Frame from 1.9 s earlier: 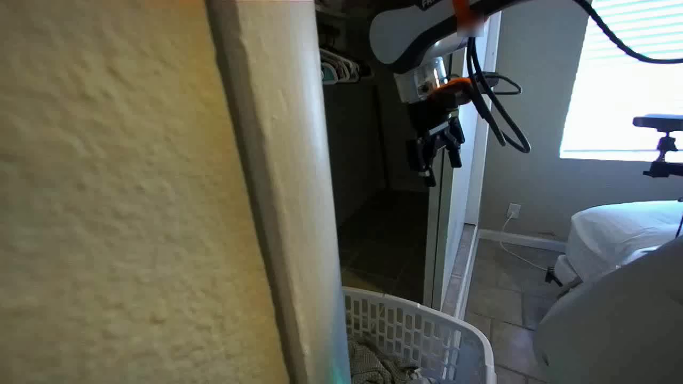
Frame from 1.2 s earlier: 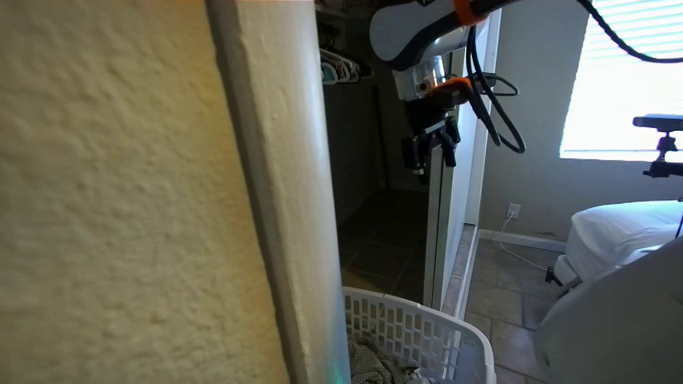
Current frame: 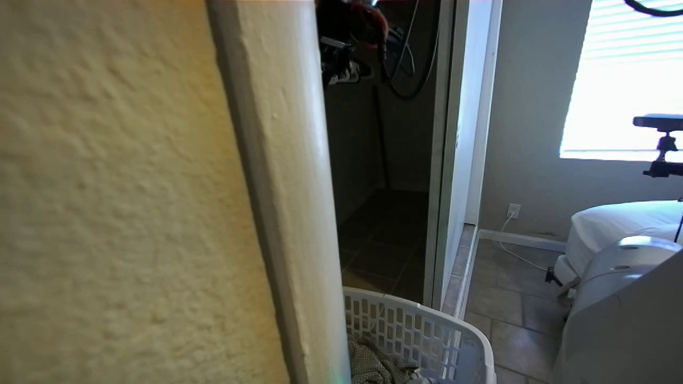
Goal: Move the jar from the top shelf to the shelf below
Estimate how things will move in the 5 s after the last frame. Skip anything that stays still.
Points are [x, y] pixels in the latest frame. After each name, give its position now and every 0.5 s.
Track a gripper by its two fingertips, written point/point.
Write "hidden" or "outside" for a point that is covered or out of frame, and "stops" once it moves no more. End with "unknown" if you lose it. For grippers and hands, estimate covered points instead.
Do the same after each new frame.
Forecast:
black robot gripper: [297, 83]/[323, 85] [297, 83]/[323, 84] [297, 83]/[323, 84] [297, 83]/[323, 84] [297, 83]/[323, 84] [286, 65]/[312, 68] [262, 27]/[288, 32] outside outside outside outside

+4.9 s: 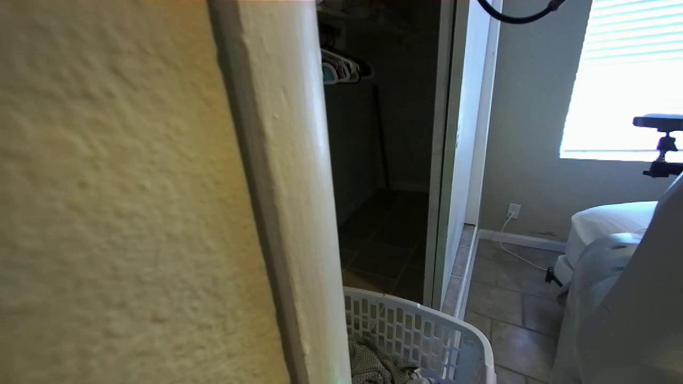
black robot gripper: outside outside outside outside outside outside outside outside [208, 37]/[233, 37] [214, 50]/[238, 50] [220, 64]/[245, 64]

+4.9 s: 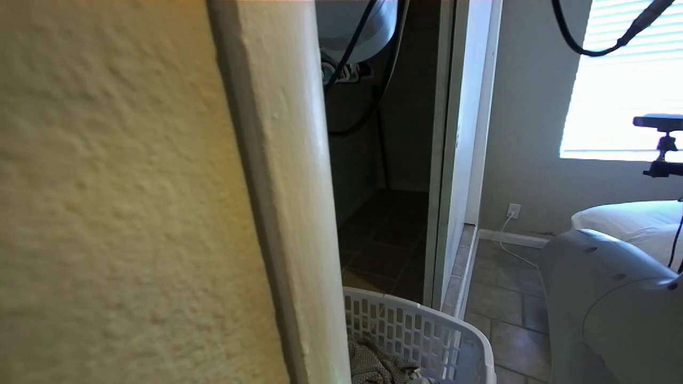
black robot gripper: [219, 62]/[243, 62] [230, 74]/[255, 74] [239, 88]/[263, 88] [226, 108]/[250, 108] [210, 124]/[233, 124] [200, 130]/[223, 130] [190, 137]/[213, 137] [179, 139]/[202, 139] [171, 139]/[194, 139] [164, 140]/[188, 140] [158, 142]/[183, 142]

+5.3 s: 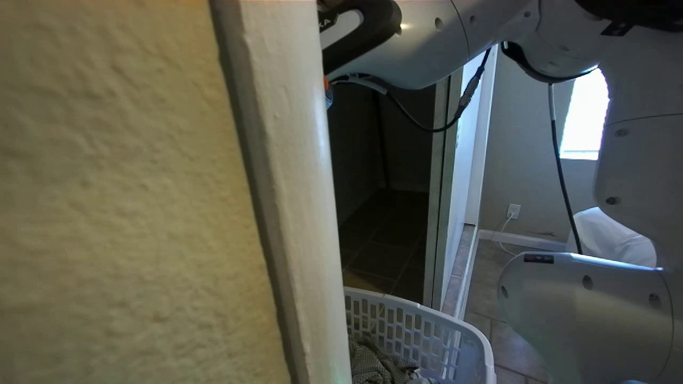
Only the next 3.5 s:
black robot gripper: [156, 143]/[181, 143] [153, 141]/[189, 141] [158, 137]/[195, 137] [163, 134]/[201, 134] [169, 130]/[206, 130] [176, 121]/[213, 121] [184, 112]/[221, 112] [198, 92]/[235, 92]

